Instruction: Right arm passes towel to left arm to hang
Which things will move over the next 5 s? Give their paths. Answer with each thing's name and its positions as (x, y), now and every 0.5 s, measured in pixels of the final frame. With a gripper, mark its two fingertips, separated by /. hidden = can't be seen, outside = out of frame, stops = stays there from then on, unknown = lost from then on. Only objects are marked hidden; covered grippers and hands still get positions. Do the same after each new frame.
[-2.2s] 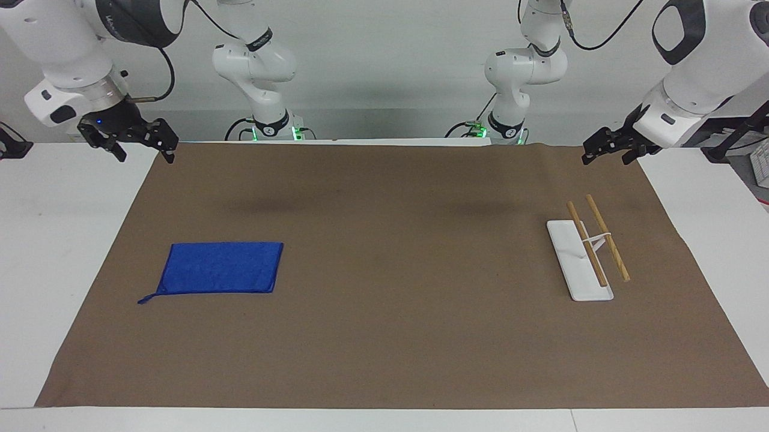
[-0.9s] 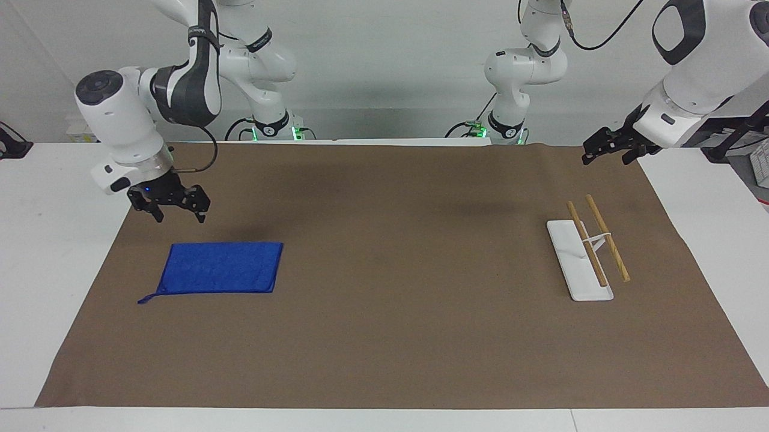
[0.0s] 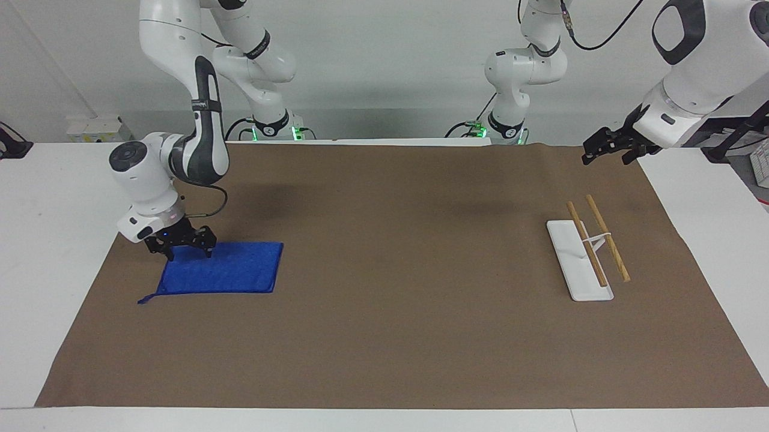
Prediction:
blue towel: (221, 268) (221, 268) (221, 268) (218, 268) (232, 267) (259, 250) (333, 231) (413, 207) (479, 182) (504, 169) (509, 166)
robot's left gripper: (588, 161)/(625, 160) (588, 161)/(625, 160) (588, 161)/(625, 160) (588, 161)/(625, 160) (588, 161)/(625, 160) (588, 161)/(625, 160) (588, 161)/(625, 160) (588, 164)/(623, 158) (568, 203)/(572, 179) (560, 202)/(549, 172) (549, 191)/(541, 161)
robot's right gripper: (174, 259)/(209, 256) (181, 261)/(212, 258) (183, 269)/(213, 264) (192, 270)/(203, 268) (207, 263)/(209, 263) (253, 236)/(254, 237) (334, 215)/(335, 216) (414, 195)/(415, 196) (473, 169)/(474, 170) (504, 153)/(505, 154) (505, 153)/(505, 154)

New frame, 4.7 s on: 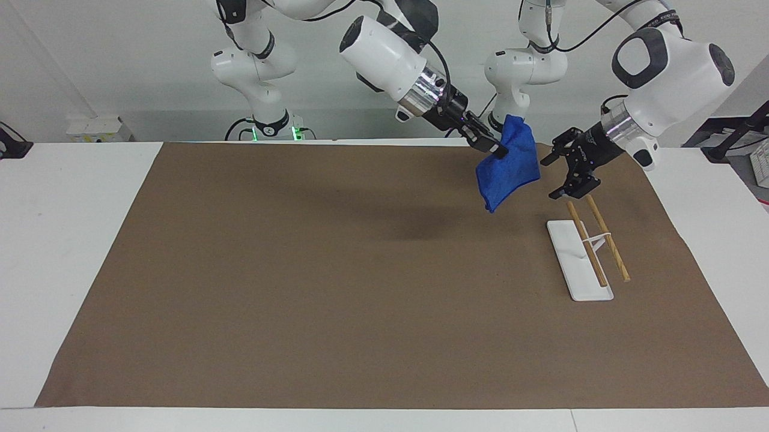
blue towel: (508, 166) (509, 166) (509, 168) (509, 169) (510, 169) (512, 172) (512, 174) (529, 210) (543, 214) (565, 225) (582, 236)
robot's left gripper: (554, 197)/(545, 166) (547, 191)/(538, 161) (528, 191)/(521, 162) (526, 191)/(517, 164) (524, 186)/(519, 174) (526, 184)/(526, 183) (527, 185)/(527, 184) (535, 194)/(535, 193) (548, 201)/(548, 200) (575, 216)/(576, 216) (590, 230)/(590, 230)
robot's right gripper: (504, 153)/(505, 154) (504, 153)/(505, 154) (506, 154)/(506, 155) (506, 156)/(506, 157) (506, 156)/(506, 157) (506, 157)/(506, 158) (505, 153)/(508, 160) (472, 163)/(493, 173) (371, 195)/(406, 200) (272, 210)/(312, 208) (163, 188)/(205, 188)

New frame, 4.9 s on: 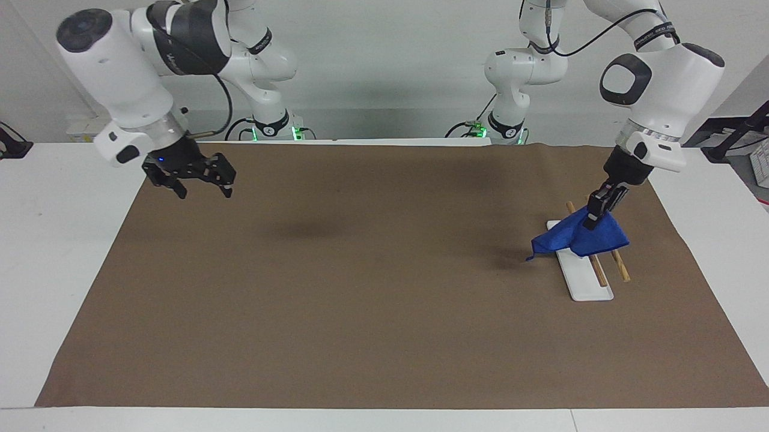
blue towel: (582, 235) (583, 241) (583, 244) (596, 244) (611, 243) (618, 242) (617, 241) (606, 243) (597, 247) stops
robot's left gripper: (590, 228)/(591, 228) (595, 235)/(595, 234) (595, 239)/(595, 238) (611, 239)/(611, 239) (626, 238)/(626, 237) (645, 236)/(645, 236) (642, 235)/(642, 234) (645, 230)/(649, 229) (649, 209)/(672, 201) (640, 178)/(673, 171) (601, 158)/(640, 157)
robot's right gripper: (183, 194)/(225, 193) (120, 172)/(162, 171) (123, 152)/(167, 152) (124, 154)/(169, 154) (126, 154)/(170, 153) (129, 153)/(173, 152) stops

